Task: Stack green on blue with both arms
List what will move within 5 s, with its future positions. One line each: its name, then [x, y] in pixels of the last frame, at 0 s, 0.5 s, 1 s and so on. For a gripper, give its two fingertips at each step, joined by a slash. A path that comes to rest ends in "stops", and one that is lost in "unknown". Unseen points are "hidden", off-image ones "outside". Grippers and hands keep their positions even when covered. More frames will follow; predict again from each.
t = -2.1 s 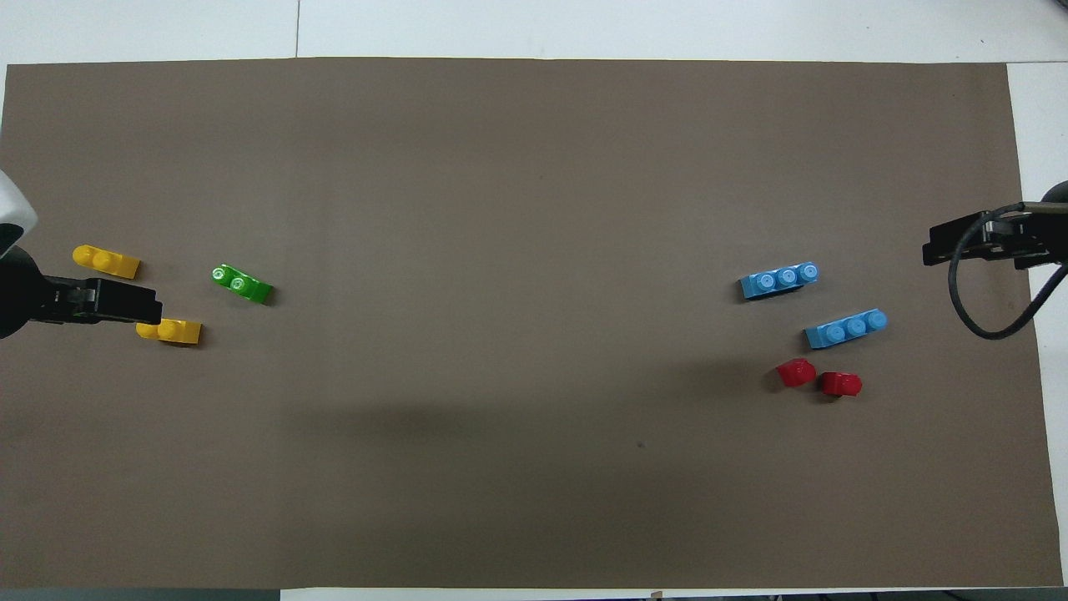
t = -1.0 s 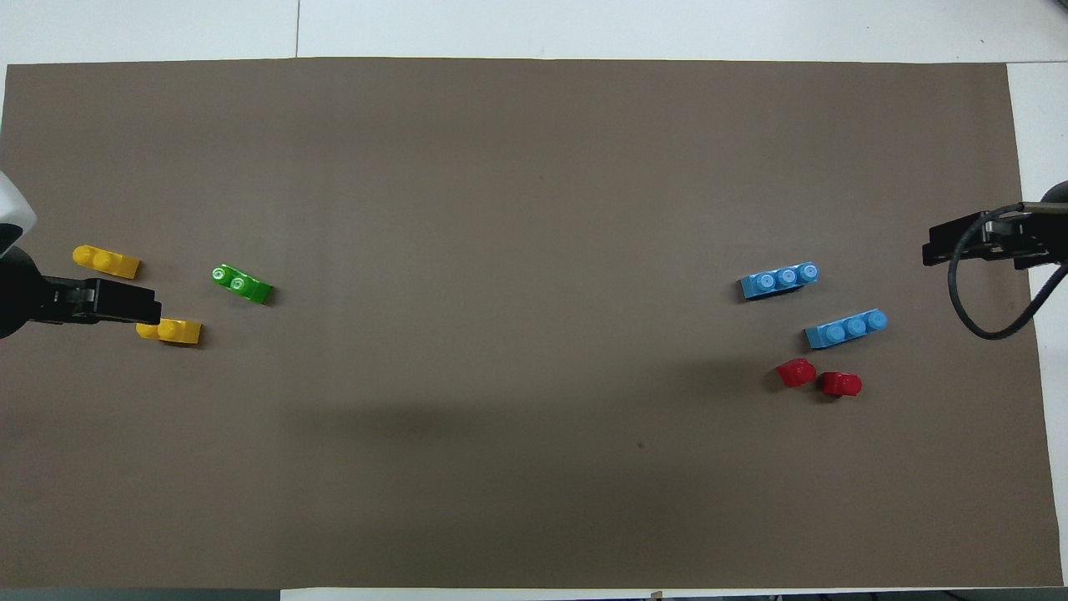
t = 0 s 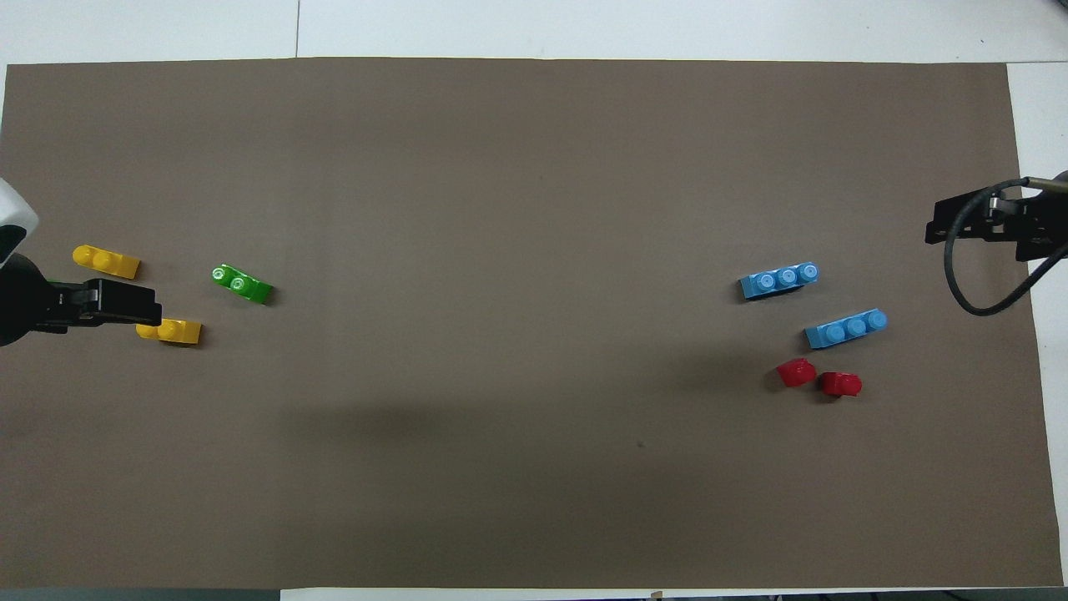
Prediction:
robot's left gripper: [150, 313]/[61, 321] [152, 304]/[68, 329] [166, 283]/[99, 331] [182, 263]/[134, 319] [208, 254]/[170, 310] [216, 240]/[185, 296] [231, 242]/[202, 295] [238, 240]/[211, 293] stops
robot's right gripper: [1020, 249]/[934, 233] [993, 255]/[920, 218] [920, 260]/[877, 199] [869, 260]/[850, 194] [847, 283]/[824, 222] [833, 282]/[815, 222] [829, 287]/[814, 227] [825, 293]/[812, 235] [814, 294]/[803, 236] [809, 299]/[800, 241] [786, 292]/[779, 248]

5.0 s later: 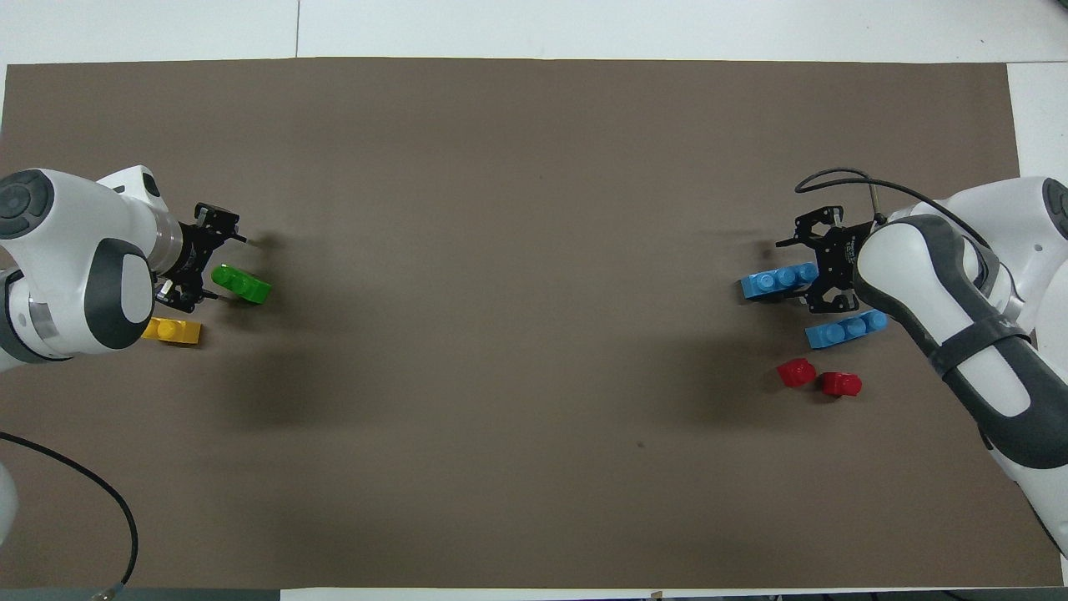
green toy brick: [242, 284] [242, 284] [243, 282] [246, 277] [247, 277] [238, 270] [234, 248] [303, 250] [395, 277] [447, 305] [482, 323]
blue toy brick: [779, 280] [779, 280] [779, 279] [776, 273] [755, 261] [680, 250] [581, 271] [538, 291] [528, 316] [531, 332] [535, 334]
robot's left gripper: [235, 238]/[210, 290] [236, 239]/[212, 288] [233, 253]/[222, 275] [234, 253]/[224, 272] [235, 253]/[225, 272] [226, 248]/[216, 268] [203, 224]/[201, 248] [279, 232]/[282, 257] [368, 263]/[372, 288] [419, 293]/[422, 318] [452, 310]/[456, 334]
robot's right gripper: [787, 293]/[779, 246] [791, 292]/[784, 250] [802, 290]/[796, 251] [798, 280]/[795, 259] [784, 268]/[780, 246] [693, 259]/[690, 236] [600, 286]/[599, 262] [565, 304]/[568, 281] [556, 329]/[557, 307] [556, 344]/[558, 323] [560, 347]/[561, 325]

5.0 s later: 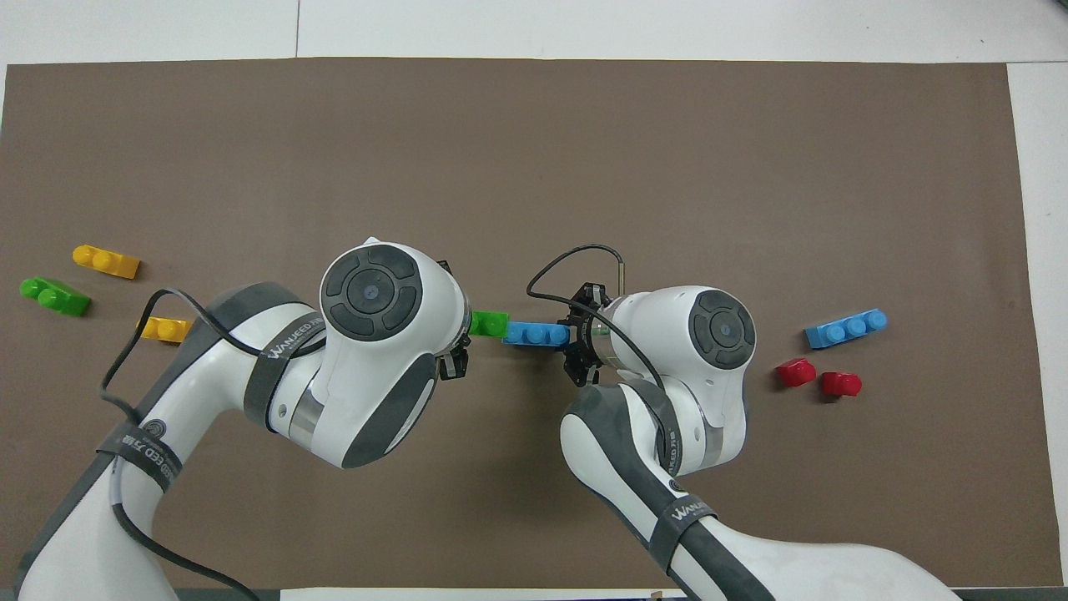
green toy brick: [484, 324] [507, 335] [518, 341] [523, 341] stops
robot's left gripper: [454, 310]/[457, 334] [484, 323]/[487, 347] [489, 324]/[492, 347] [495, 326]/[498, 348] [497, 326]/[499, 348] [498, 325]/[500, 349] [495, 305]/[500, 366] [447, 271]/[449, 333] [365, 239]/[357, 302] [296, 228]/[261, 284] [225, 245]/[160, 282]
robot's right gripper: [560, 346]/[562, 325] [558, 351]/[560, 329] [559, 352]/[561, 331] [560, 353]/[562, 332] [560, 353]/[562, 331] [561, 352]/[562, 331] [561, 352]/[562, 331] [561, 354]/[564, 328] [573, 366]/[577, 307] [637, 353]/[629, 295] [733, 329]/[696, 281]

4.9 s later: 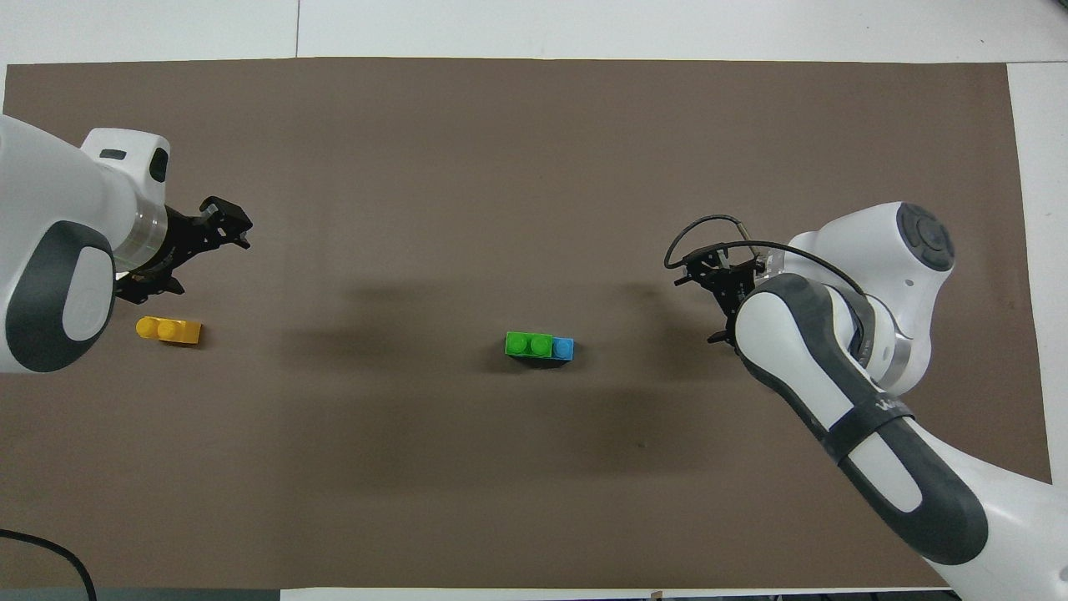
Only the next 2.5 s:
robot's left gripper: [238, 241]/[178, 283] [164, 266]/[85, 284] [142, 291]/[54, 306] [138, 303]/[47, 317] [122, 290]/[29, 294] [121, 292]/[28, 291]
robot's right gripper: [709, 335]/[679, 283] [810, 302]/[756, 266] [886, 282]/[816, 266] [941, 294]/[860, 287] [964, 288]/[879, 286] [965, 287]/[880, 286]

